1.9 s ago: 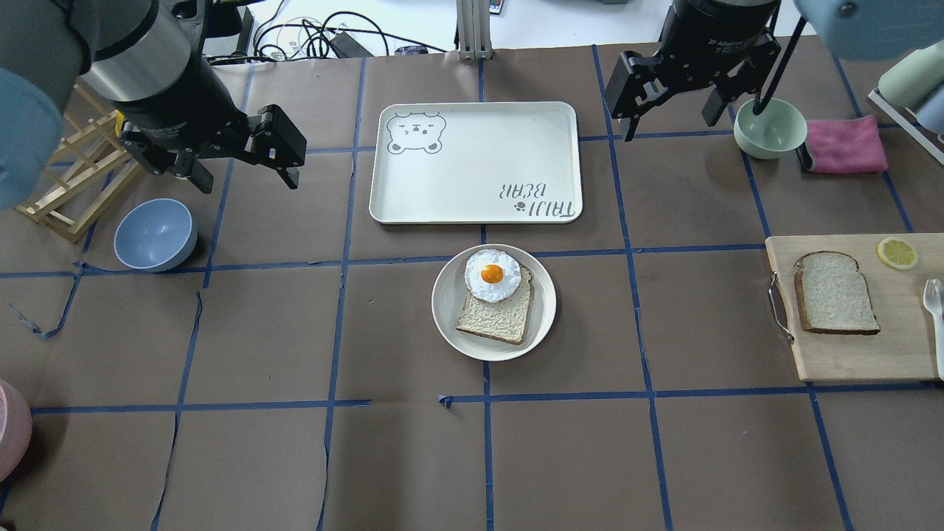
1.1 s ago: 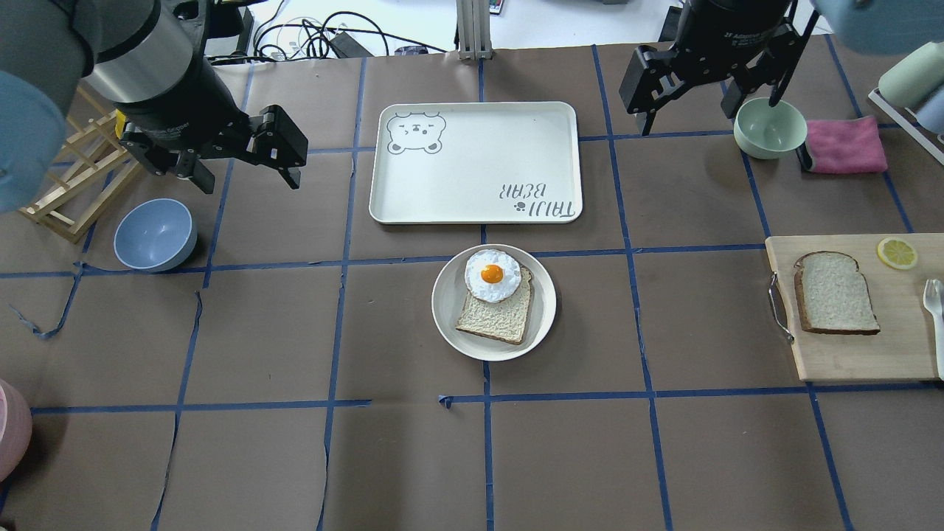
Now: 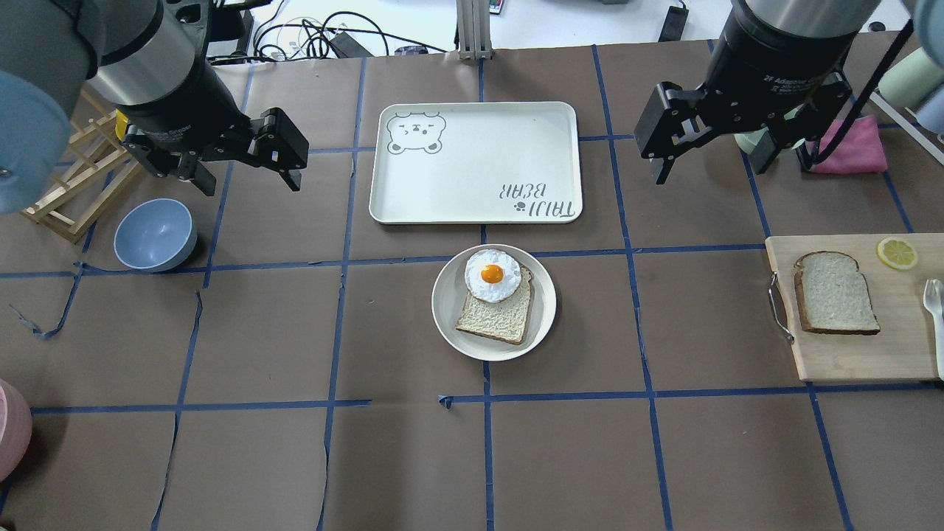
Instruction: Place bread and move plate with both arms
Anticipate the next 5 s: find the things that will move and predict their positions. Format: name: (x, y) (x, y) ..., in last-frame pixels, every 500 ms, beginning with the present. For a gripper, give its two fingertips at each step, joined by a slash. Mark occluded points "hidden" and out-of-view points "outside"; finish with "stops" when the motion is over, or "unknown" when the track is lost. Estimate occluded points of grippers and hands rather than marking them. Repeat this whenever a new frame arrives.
robot's left gripper: (216, 189)/(294, 184) (218, 192)/(296, 187) (218, 193)/(296, 187) (219, 192)/(297, 187) (217, 192)/(296, 187) (217, 195)/(295, 190) stops
robot's right gripper: (661, 177)/(753, 169) (680, 158)/(774, 145) (668, 115)/(762, 104) (656, 110)/(744, 100) (678, 121)/(762, 113) (782, 167)/(864, 172) (812, 259)/(881, 265) (815, 280)/(877, 287) (821, 268)/(881, 269) (832, 271)/(884, 271) (835, 287)/(877, 289)

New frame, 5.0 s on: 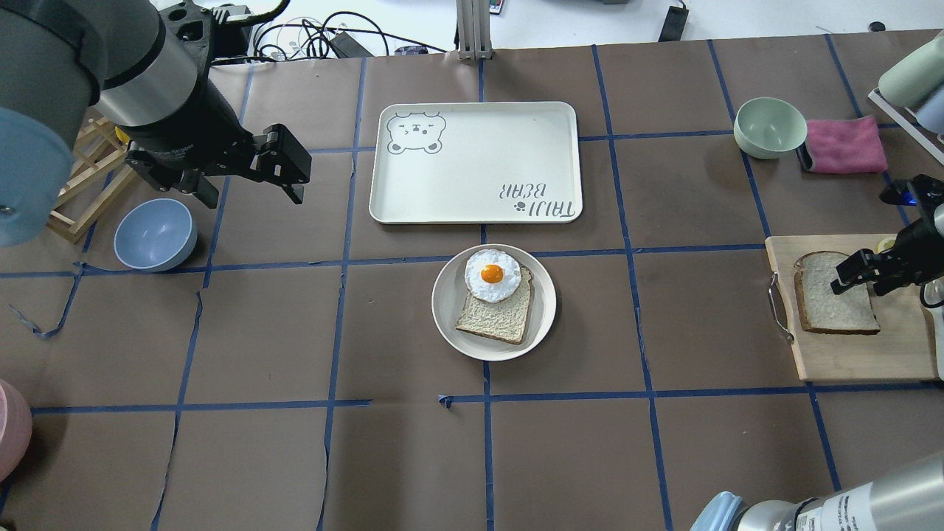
bread slice with dark crust: (835, 292) (836, 292) (838, 292) (838, 292) (835, 284) (822, 258) (772, 218) (656, 233) (540, 247) (479, 261) (483, 274)
robot's right gripper: (835, 286)/(878, 288) (840, 289)/(869, 290) (849, 290)/(856, 290) (852, 288)/(857, 288) (856, 279)/(861, 279) (853, 255)/(858, 255) (785, 189)/(790, 189) (578, 185)/(583, 186) (492, 228)/(497, 229) (502, 253)/(506, 254) (504, 268)/(509, 268)

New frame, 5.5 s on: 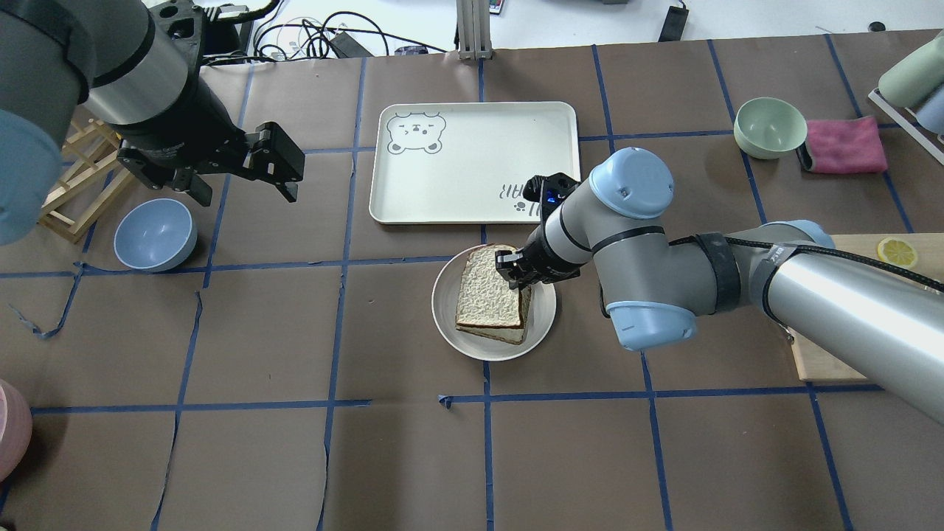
robot's left gripper: (213, 200)/(291, 195) (213, 200)/(291, 194) (213, 200)/(291, 195) (213, 200)/(291, 195) (213, 200)/(291, 195) (213, 200)/(291, 196) (213, 201)/(291, 196) (213, 199)/(291, 194) (214, 199)/(292, 194) (244, 219)/(317, 203) (315, 265)/(376, 244)
robot's right gripper: (510, 282)/(515, 283) (511, 283)/(518, 284) (500, 229)/(544, 233) (580, 132)/(651, 123) (628, 111)/(711, 98) (628, 129)/(713, 116) (649, 119)/(735, 108) (643, 115)/(729, 107) (644, 119)/(731, 112) stops

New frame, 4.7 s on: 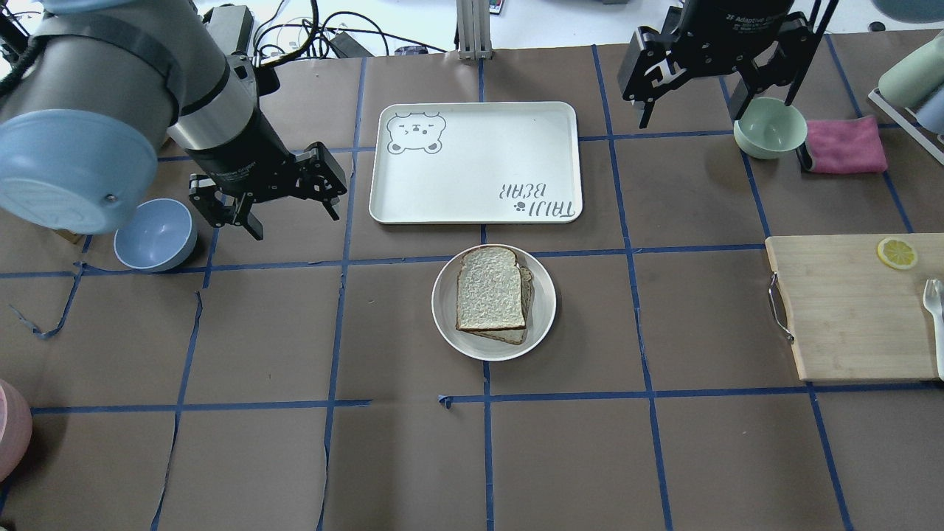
bread slice with dark crust: (490, 289) (490, 289) (490, 289) (490, 289) (481, 289) (472, 267) (464, 230) (456, 192) (455, 170) (458, 160) (463, 159)
round white plate: (494, 301) (494, 301) (494, 301) (494, 301) (489, 301) (482, 279) (474, 241) (465, 203) (464, 180) (468, 168) (472, 167)
pale bread slice: (496, 305) (496, 305) (496, 305) (496, 305) (491, 305) (484, 283) (476, 244) (468, 205) (466, 181) (469, 171) (474, 170)
robot's left gripper: (266, 235)/(335, 216) (340, 286)/(395, 265) (387, 311)/(436, 293) (408, 324)/(446, 309) (427, 319)/(436, 316) (427, 305)/(430, 304) (423, 281)/(425, 280) (408, 235)/(410, 234) (408, 184)/(410, 183) (415, 182)/(417, 181) (420, 189)/(426, 185)

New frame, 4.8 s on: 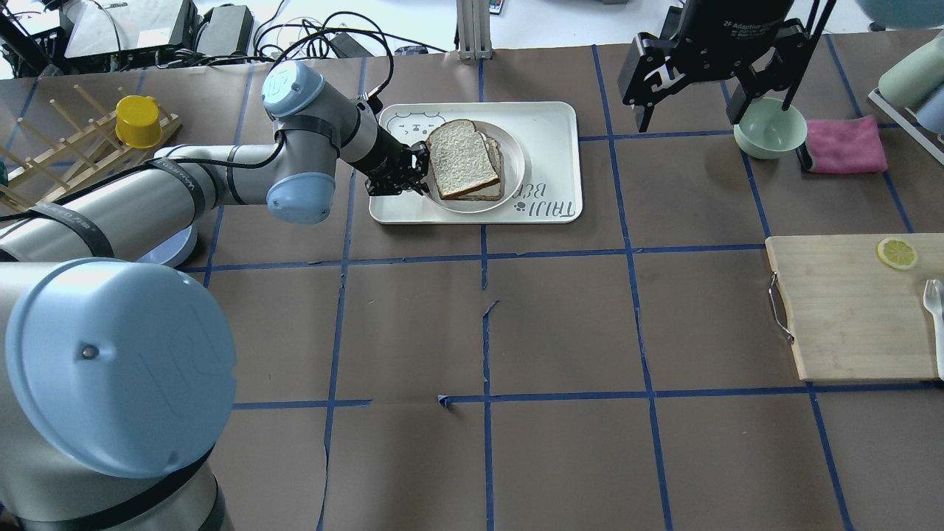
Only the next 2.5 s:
robot's left gripper: (421, 189)/(423, 187) (410, 186)/(434, 169) (385, 191)/(433, 161) (336, 230)/(399, 196) (267, 231)/(341, 212) (240, 179)/(317, 175)

